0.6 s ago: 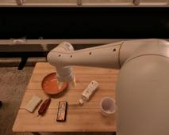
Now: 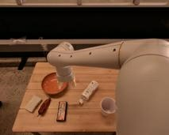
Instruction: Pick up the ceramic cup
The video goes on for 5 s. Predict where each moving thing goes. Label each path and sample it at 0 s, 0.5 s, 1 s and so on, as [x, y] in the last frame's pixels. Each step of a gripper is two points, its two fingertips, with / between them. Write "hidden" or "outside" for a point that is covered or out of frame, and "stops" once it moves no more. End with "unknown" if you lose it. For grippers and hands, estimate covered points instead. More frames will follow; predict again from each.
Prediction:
white ceramic cup: [108, 106] [108, 106] [108, 106] [108, 106] [108, 106] [108, 106] [108, 106] [108, 106] [108, 106] [109, 106] [109, 101]
robot's right gripper: [59, 89]/[75, 87] [59, 89]/[75, 87] [59, 89]/[75, 87] [59, 89]/[75, 87] [66, 89]/[82, 88] [84, 91]/[100, 93] [93, 94]/[109, 99] [92, 99]/[108, 105] [94, 102]/[110, 108] [99, 103]/[105, 105] [102, 98]/[103, 99]

